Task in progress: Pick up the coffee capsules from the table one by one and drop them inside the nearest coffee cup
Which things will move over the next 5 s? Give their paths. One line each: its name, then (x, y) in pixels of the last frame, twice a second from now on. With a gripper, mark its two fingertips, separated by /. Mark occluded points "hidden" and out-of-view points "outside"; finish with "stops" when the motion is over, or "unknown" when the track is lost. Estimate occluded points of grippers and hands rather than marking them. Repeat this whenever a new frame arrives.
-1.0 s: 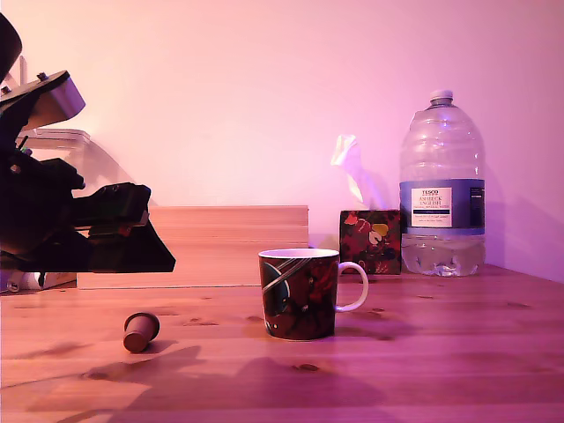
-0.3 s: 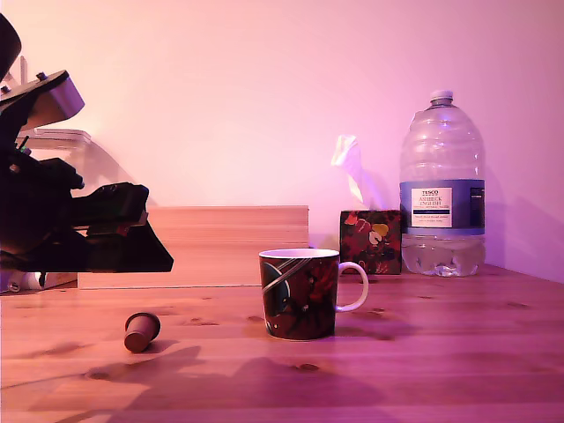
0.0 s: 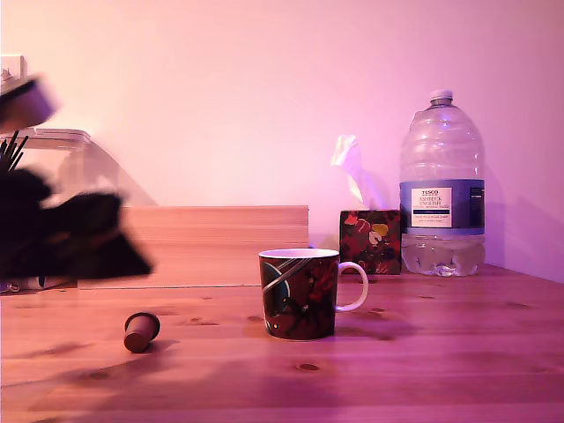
brown coffee capsule: (141, 332) (141, 332) (141, 332) (141, 332) (142, 331) (151, 328) (178, 258) (218, 204) (271, 196) (300, 208) hidden
black robot gripper: (148, 273)/(152, 266) (123, 286)/(126, 277) (159, 315)/(163, 305) (160, 340)/(162, 329) (149, 342)/(149, 332) (151, 342)/(154, 333) (176, 271)/(180, 264) (216, 215)/(221, 208) (272, 205)/(275, 199) (298, 218)/(301, 211) (297, 208)/(300, 201)

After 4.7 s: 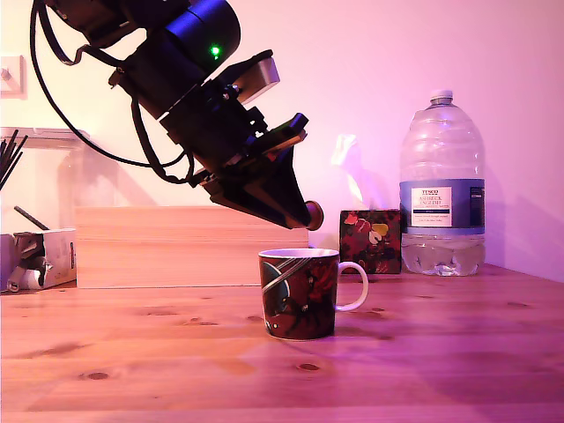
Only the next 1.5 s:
black robot gripper: (306, 225)/(308, 218) (291, 196)/(294, 190) (277, 168)/(280, 162) (268, 151)/(271, 145)

